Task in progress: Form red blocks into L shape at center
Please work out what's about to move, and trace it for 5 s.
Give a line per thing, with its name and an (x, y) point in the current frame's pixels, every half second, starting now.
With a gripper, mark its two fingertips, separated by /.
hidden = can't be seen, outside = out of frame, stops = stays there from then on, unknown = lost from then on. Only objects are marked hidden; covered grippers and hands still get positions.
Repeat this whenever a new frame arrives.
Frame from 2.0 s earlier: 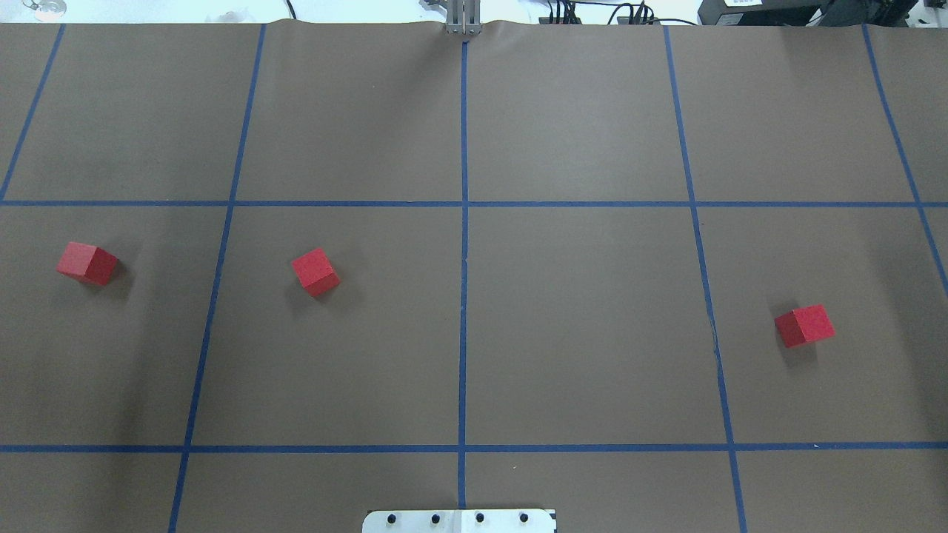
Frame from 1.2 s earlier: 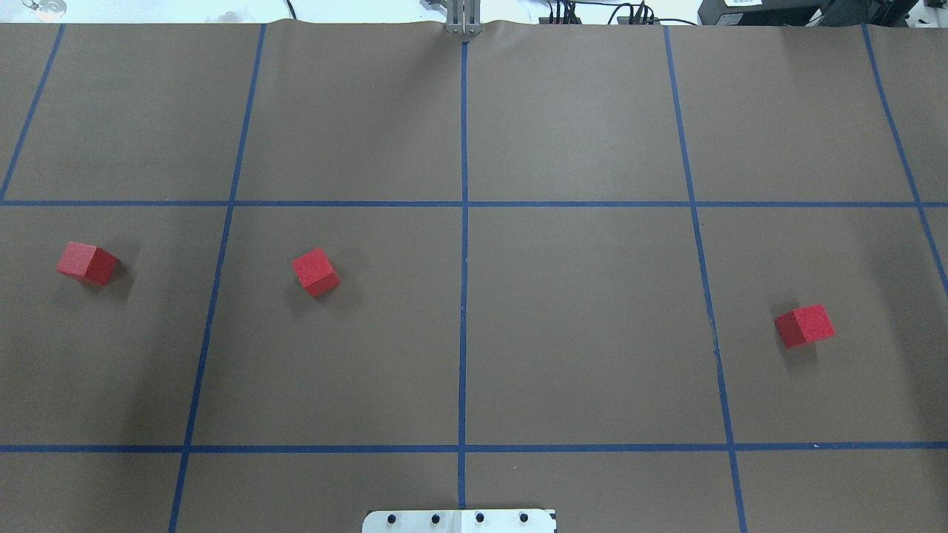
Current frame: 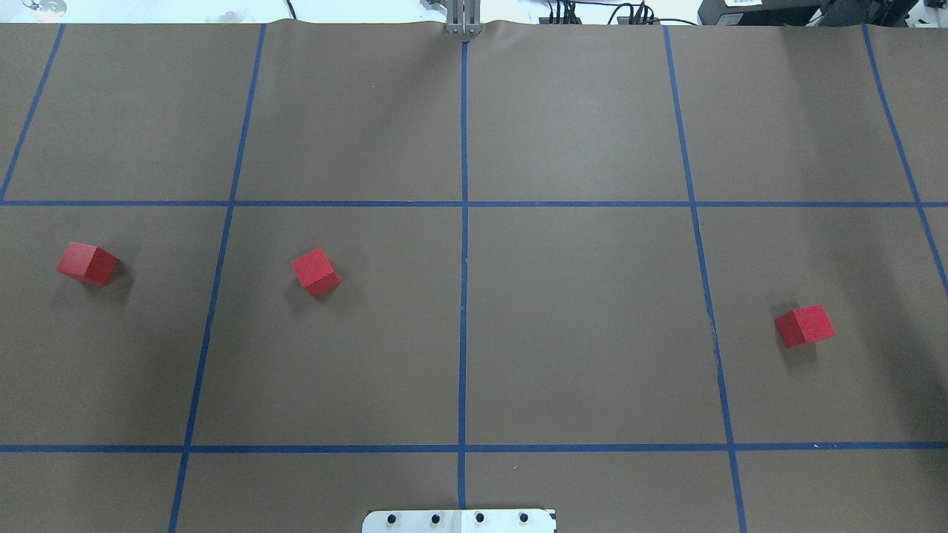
red block: (804, 326) (804, 326) (804, 326) (804, 326) (804, 326) (804, 326) (729, 284) (593, 261) (497, 278) (461, 296) (460, 300)
robot's right gripper: outside (879, 236)/(936, 226) (809, 305)/(868, 300) (807, 327)/(864, 322) (807, 337)/(860, 330) (806, 341)/(850, 335) (745, 305)/(776, 300) (586, 257)/(620, 253) (475, 284)/(509, 284) (450, 304)/(483, 305) (449, 309)/(481, 310)

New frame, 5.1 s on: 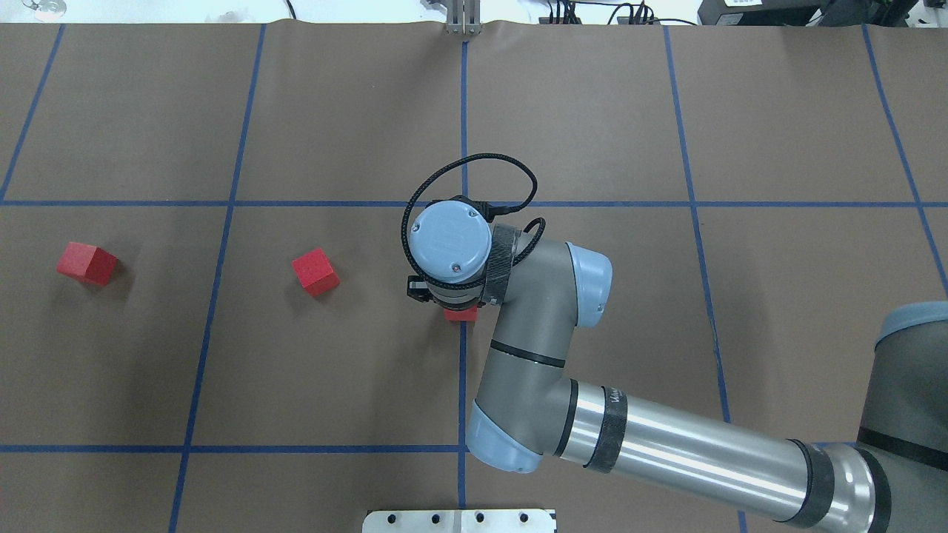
robot's left gripper: outside outside outside outside outside outside/(20, 145) (105, 204)/(158, 191) (225, 247)/(281, 228) (277, 270)/(332, 252) (292, 267)/(345, 250) (292, 274)/(344, 257)
robot's right gripper: (450, 309)/(483, 311) (455, 310)/(487, 311) (443, 304)/(492, 306) (450, 278)/(508, 281) (576, 178)/(639, 180) (786, 118)/(848, 106) (937, 155)/outside outside outside stops

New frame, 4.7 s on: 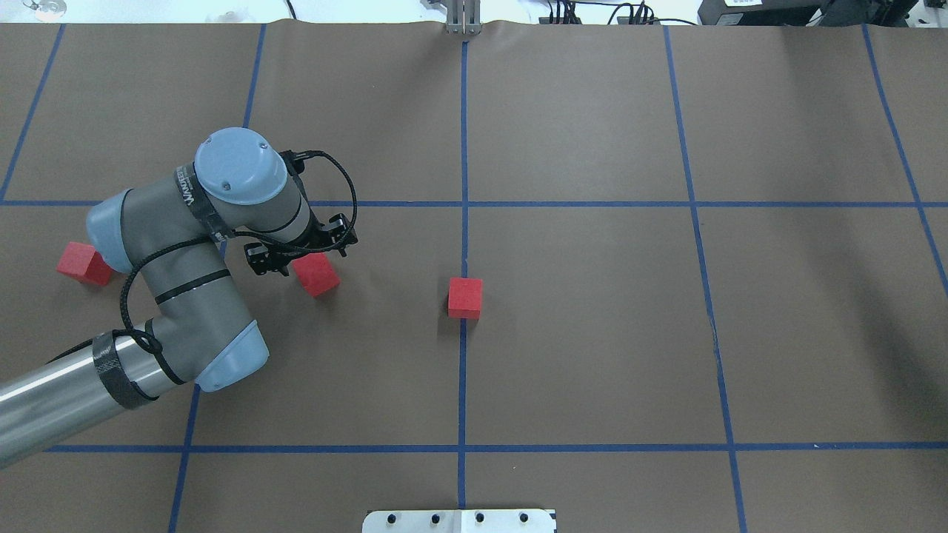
red block: (315, 272) (315, 272) (322, 254) (333, 234) (418, 209) (448, 227) (467, 242) (469, 253) (470, 262) stops
robot's left gripper: (290, 269)/(343, 252) (294, 278)/(347, 262) (304, 278)/(337, 270) (319, 242)/(351, 240) (407, 210)/(439, 215) (453, 222)/(485, 228) (454, 247)/(486, 251) (456, 260)/(488, 264) (458, 265)/(490, 269) stops

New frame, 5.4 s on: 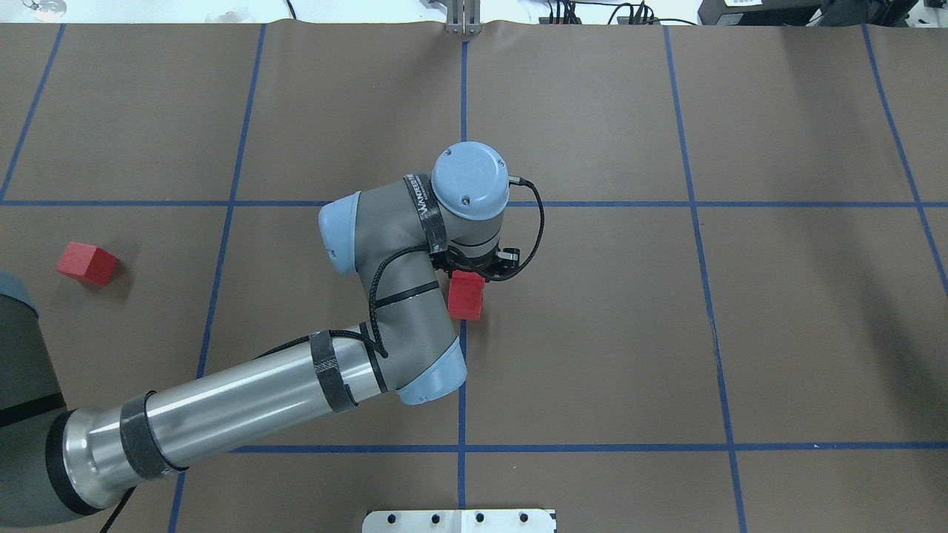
robot's left gripper: (455, 272)/(487, 276) (456, 276)/(488, 280) (451, 279)/(483, 283) (451, 282)/(482, 286) (456, 290)/(487, 294) (450, 288)/(492, 294) (445, 278)/(500, 284) (397, 248)/(456, 257) (230, 212)/(283, 234) (62, 202)/(116, 223) (30, 219)/(82, 238)

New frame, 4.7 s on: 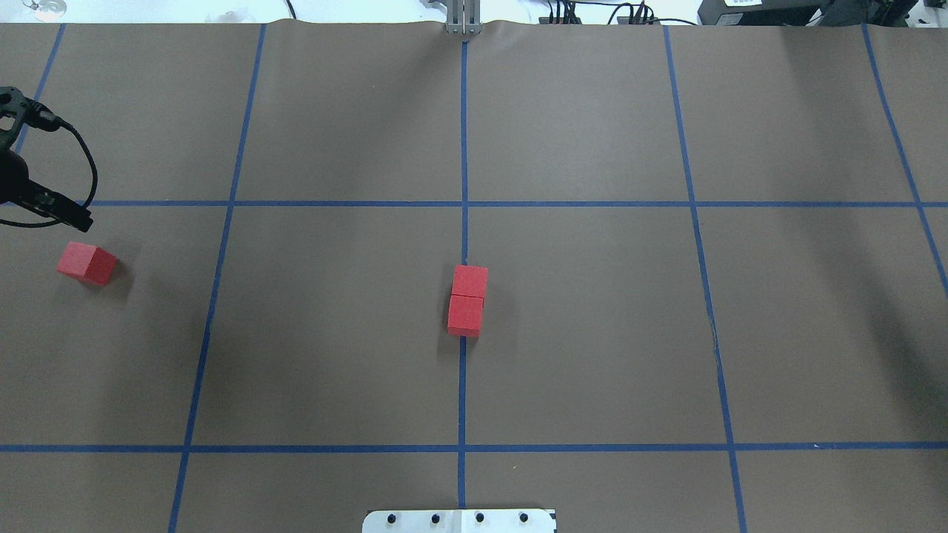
red block: (87, 264) (87, 264) (87, 264) (87, 264) (89, 265) (90, 265) (118, 248) (227, 180) (350, 209) stops
robot's left gripper: (37, 205)/(90, 226) (29, 227)/(82, 240) (51, 241)/(102, 249) (60, 248)/(107, 256) (75, 260)/(106, 266) (75, 260)/(107, 268) (95, 249)/(122, 257) (214, 175)/(238, 186) (337, 197)/(362, 210) (370, 206)/(391, 226) (344, 192)/(350, 220)

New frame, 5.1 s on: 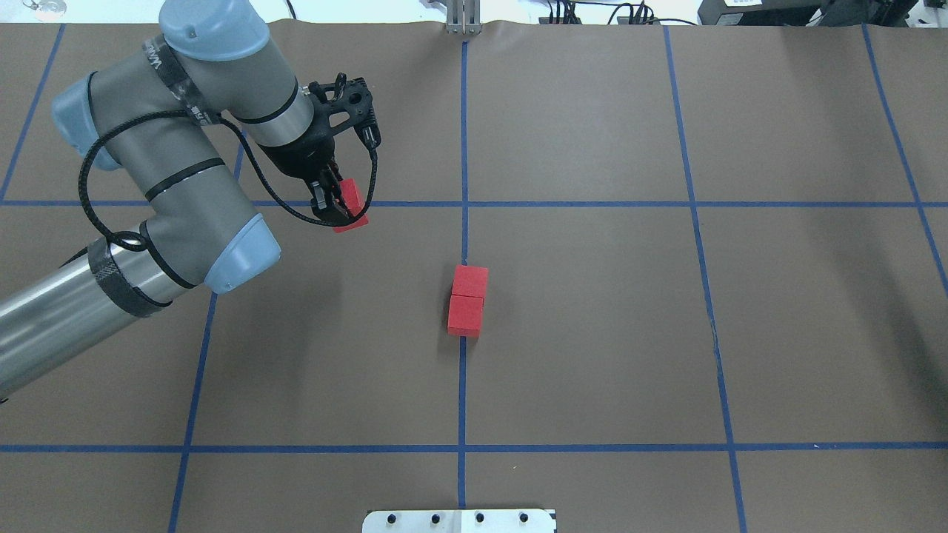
red block: (345, 206) (369, 229) (394, 252) (416, 270) (432, 276) (438, 280) (438, 283) stops
robot's left gripper: (344, 191)/(346, 220) (376, 199)/(369, 230) (403, 232)/(394, 263) (423, 255)/(416, 286) (440, 260)/(433, 290) (442, 262)/(435, 292) (443, 265)/(436, 295) (443, 267)/(436, 297) (443, 268)/(436, 297) (443, 266)/(436, 298) (443, 255)/(433, 295)

